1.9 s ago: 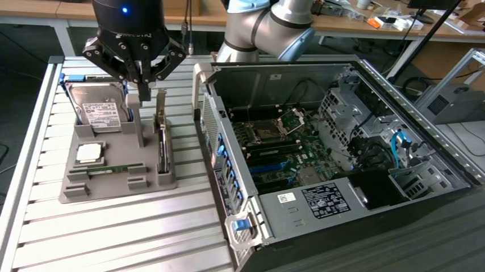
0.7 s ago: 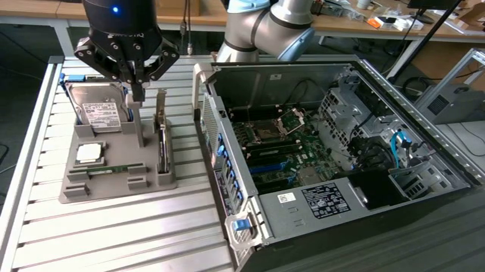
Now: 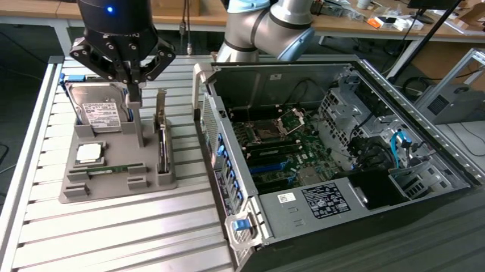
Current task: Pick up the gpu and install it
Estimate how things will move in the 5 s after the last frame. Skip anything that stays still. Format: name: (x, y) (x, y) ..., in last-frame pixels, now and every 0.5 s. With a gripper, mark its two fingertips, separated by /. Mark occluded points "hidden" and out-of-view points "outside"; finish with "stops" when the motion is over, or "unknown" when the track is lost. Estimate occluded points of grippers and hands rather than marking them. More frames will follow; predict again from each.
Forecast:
black two-finger robot gripper: (133, 101)/(138, 101) (130, 101)/(135, 101) (127, 101)/(133, 101) (124, 101)/(130, 101) (121, 102)/(126, 102) (120, 102)/(125, 102) (119, 102)/(125, 102) (118, 102)/(124, 102) (114, 102)/(126, 102) (107, 101)/(133, 101) (107, 103)/(137, 102)

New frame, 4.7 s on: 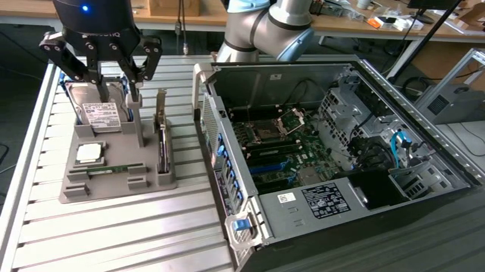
black two-finger robot gripper: (105, 101)/(136, 100) (108, 104)/(138, 103) (110, 106)/(140, 105) (112, 108)/(141, 106) (113, 109)/(142, 107) (114, 110)/(142, 108) (114, 110)/(143, 109) stops

